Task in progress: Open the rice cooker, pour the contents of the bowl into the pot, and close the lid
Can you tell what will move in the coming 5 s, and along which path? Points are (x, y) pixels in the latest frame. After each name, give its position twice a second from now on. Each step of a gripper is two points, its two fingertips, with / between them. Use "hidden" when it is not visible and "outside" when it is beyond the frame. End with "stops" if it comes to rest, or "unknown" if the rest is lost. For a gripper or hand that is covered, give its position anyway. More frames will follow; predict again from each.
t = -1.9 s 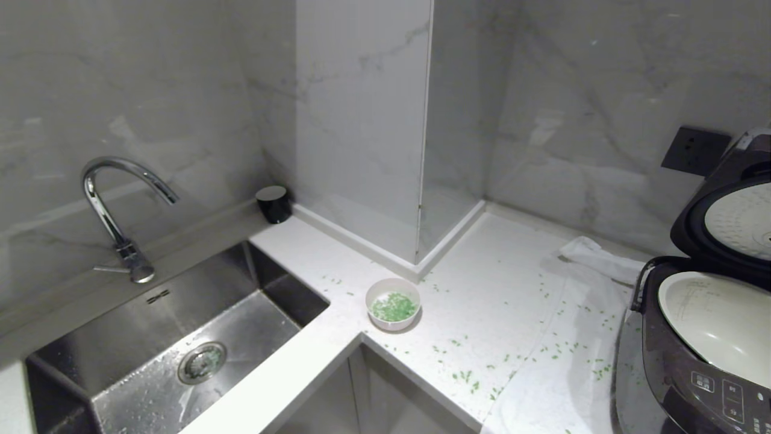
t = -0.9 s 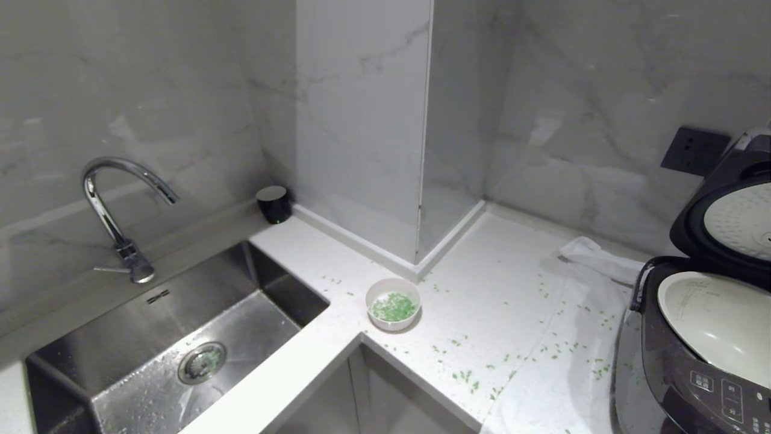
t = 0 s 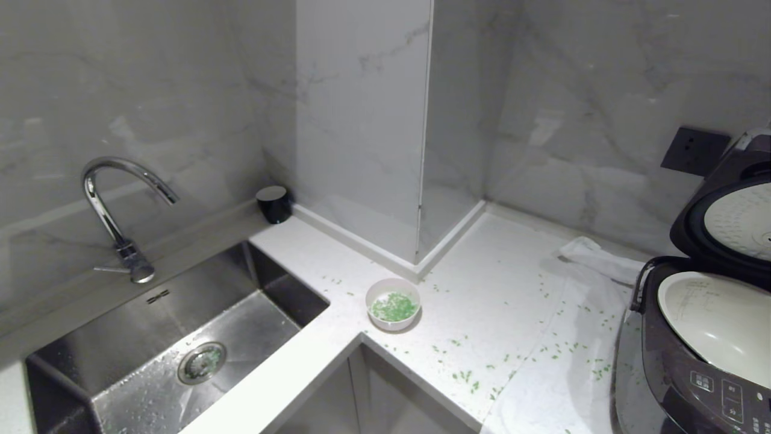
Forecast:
pink bowl: (393, 304) (374, 305) (354, 306) (236, 340) (136, 376) (105, 391) (105, 391) (96, 403) (76, 429) stops
rice cooker lid: (765, 215) (743, 204) (721, 194) (563, 172) (440, 161) (408, 162) (408, 162) (411, 167) (417, 178) stops
green grains in water: (393, 309) (374, 310) (354, 311) (239, 345) (140, 379) (110, 394) (110, 394) (103, 405) (89, 429) stops

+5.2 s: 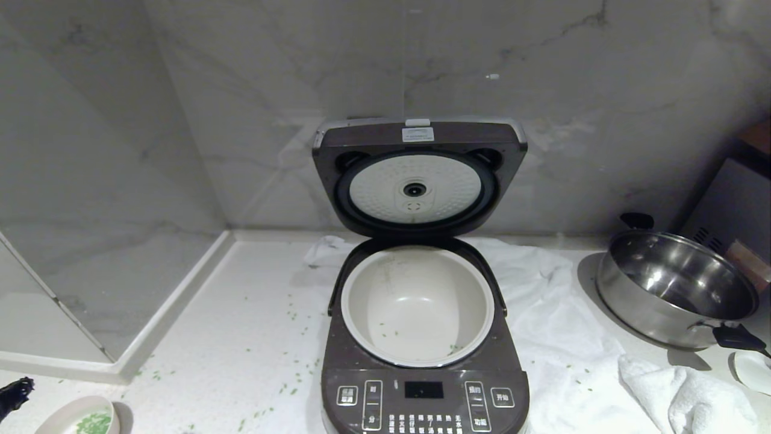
pink bowl: (75, 430) (75, 430) (75, 430) (75, 430) (75, 430) (75, 430) (75, 430) (75, 430) (89, 430) (113, 431) (134, 432)
green grains in water: (88, 430) (88, 430) (88, 430) (88, 430) (88, 430) (88, 430) (88, 430) (89, 430) (103, 430) (128, 431) hidden
robot's left gripper: (16, 385)/(20, 384) outside outside outside/(63, 432) outside/(75, 412) outside/(76, 422) outside outside outside outside outside

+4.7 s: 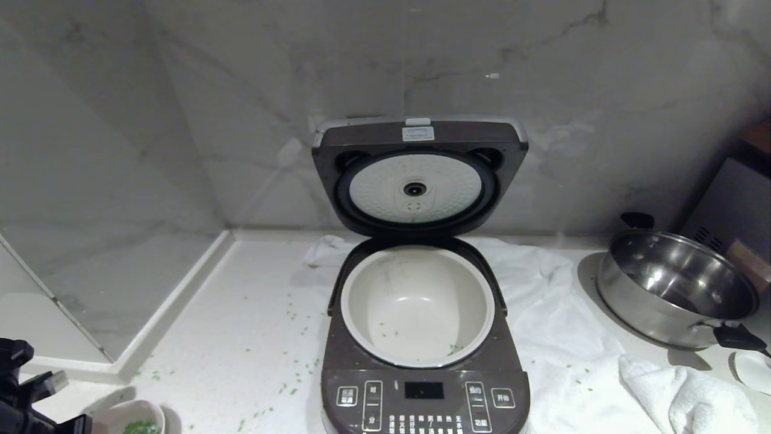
pink bowl: (122, 432) (141, 433) (169, 417) (194, 398) (207, 369) (219, 342) (226, 322) (232, 307) (238, 302) (244, 297) (247, 294)
green grains in water: (136, 433) hidden hidden (201, 406) (213, 376) (225, 347) (231, 327) (237, 312) (243, 308) (249, 304) (252, 301)
robot's left gripper: outside outside outside (162, 412)/(164, 411) (177, 377)/(180, 376) (191, 347)/(194, 346) (199, 322)/(201, 321) (200, 311)/(202, 310) (205, 304)/(207, 303) (210, 301)/(212, 301) (217, 297)/(220, 296)
robot's right gripper: outside outside outside outside outside outside outside outside (629, 188)/(629, 188) (547, 165)/(547, 166) (532, 156)/(532, 157)

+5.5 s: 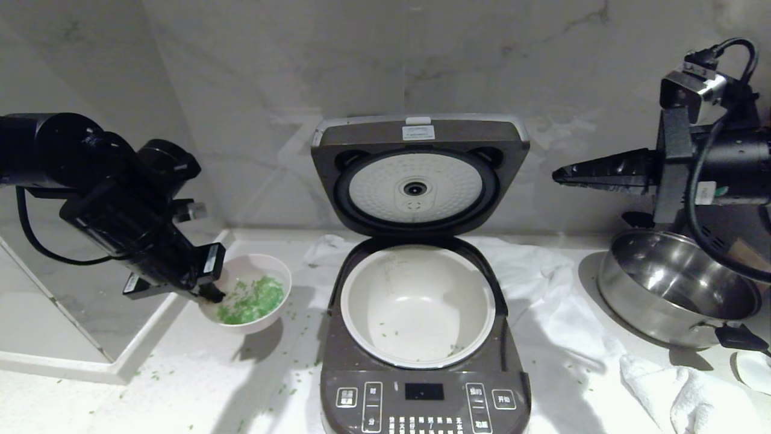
pink bowl: (246, 294) (250, 294) (258, 286) (261, 284) (280, 283) (306, 280) (336, 276) (373, 273) (399, 276) (415, 270) (429, 258)
rice cooker lid: (417, 178) (417, 178) (417, 178) (417, 173) (416, 163) (416, 159) stops
green grains in water: (251, 301) (255, 301) (263, 293) (267, 292) (285, 292) (309, 289) (340, 284) (376, 282) (400, 288) (416, 282) (425, 278)
robot's left gripper: (213, 298)/(216, 298) (218, 299)/(220, 298) (227, 292)/(230, 291) (229, 289)/(231, 289) (245, 289)/(248, 289) (272, 285)/(275, 285) (305, 281)/(307, 281) (343, 277)/(345, 276) (368, 281)/(370, 281) (388, 271)/(390, 271) (401, 265)/(403, 265)
robot's right gripper: (558, 176)/(558, 177) (578, 185)/(578, 186) (526, 161)/(526, 162) (512, 151)/(513, 152) (507, 137)/(508, 138) (503, 139)/(503, 140) (502, 139)/(502, 139) (502, 140)/(502, 141) (501, 141)/(501, 142) (502, 133)/(503, 134) (501, 134)/(501, 135)

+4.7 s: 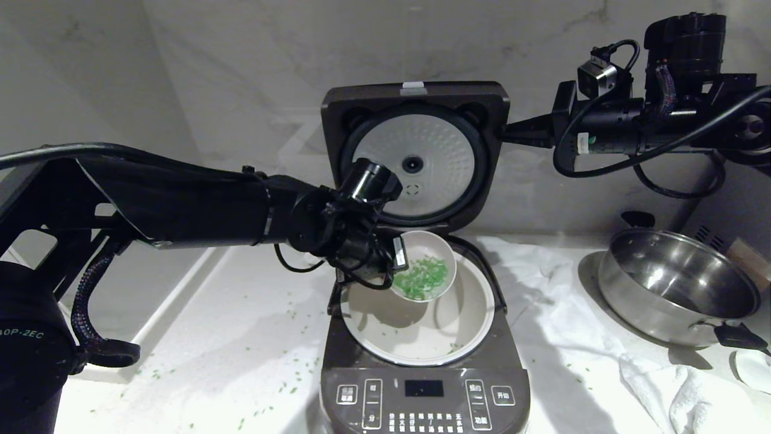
pink bowl: (419, 266) (433, 254) (447, 242) (451, 231) (453, 228) (448, 231) (420, 236) (355, 238) (288, 243) (254, 234) (243, 213)
green grains in water: (420, 278) (428, 277) (435, 276) (432, 300) (423, 323) (420, 327) (414, 329) stops
robot's left gripper: (392, 270)/(394, 269) (409, 261)/(411, 260) (422, 242)/(424, 241) (425, 227)/(427, 227) (426, 227)/(427, 227) (424, 228)/(426, 228) (395, 236)/(397, 236) (335, 233)/(337, 233) (237, 270)/(239, 269) (207, 268)/(210, 267) (218, 206)/(220, 206)
robot's right gripper: (502, 132)/(503, 133) (501, 134)/(501, 135) (499, 136)/(500, 136) (494, 140)/(494, 141) (492, 143)/(492, 143) (491, 143)/(492, 144) (492, 143)/(492, 144) (492, 145)/(493, 145) (487, 147)/(487, 147) stops

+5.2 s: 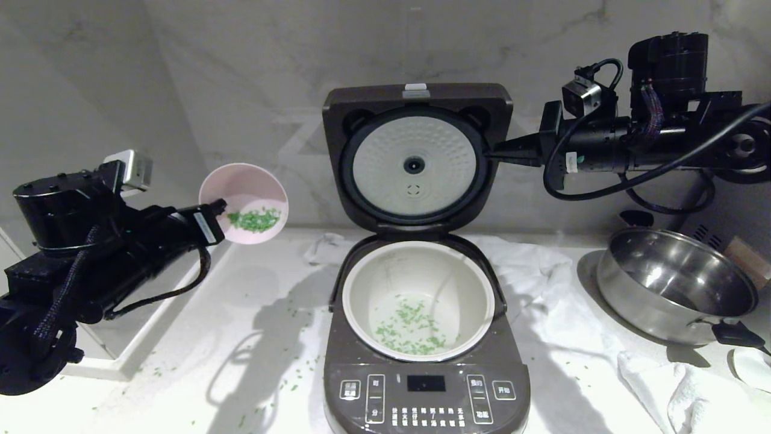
pink bowl: (243, 204) (239, 231) (221, 285) (201, 330) (180, 367) (160, 399) (145, 423) stops
robot's left gripper: (216, 204)/(219, 203) (210, 228)/(212, 228) (194, 283)/(197, 283) (171, 340)/(173, 339) (151, 379)/(153, 379) outside outside outside (79, 425)/(129, 398) (99, 346)/(147, 321) (129, 272)/(131, 274)
robot's right gripper: (488, 152)/(488, 153) (488, 154)/(488, 155) (501, 164)/(502, 165) (588, 188)/(588, 190) (669, 254)/(669, 255) outside outside outside outside outside outside

